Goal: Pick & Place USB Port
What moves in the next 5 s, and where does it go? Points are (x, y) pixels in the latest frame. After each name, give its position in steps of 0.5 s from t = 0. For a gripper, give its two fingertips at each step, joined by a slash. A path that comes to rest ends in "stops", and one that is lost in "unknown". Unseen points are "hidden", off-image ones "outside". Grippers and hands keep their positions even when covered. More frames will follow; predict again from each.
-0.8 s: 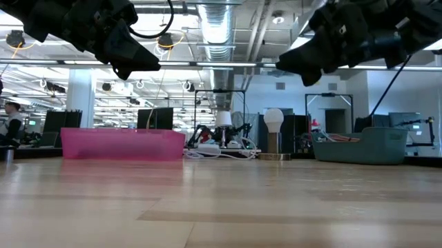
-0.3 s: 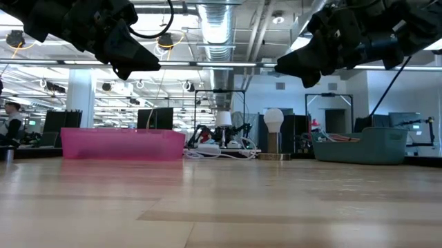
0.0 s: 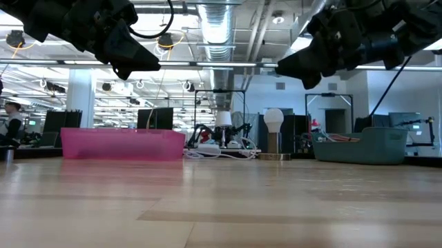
robot's right gripper: (278, 63)/(275, 69) (280, 69)/(277, 75) (282, 43)/(280, 50) outside outside outside outside outside outside (400, 11)/(382, 22) (399, 17)/(381, 27)

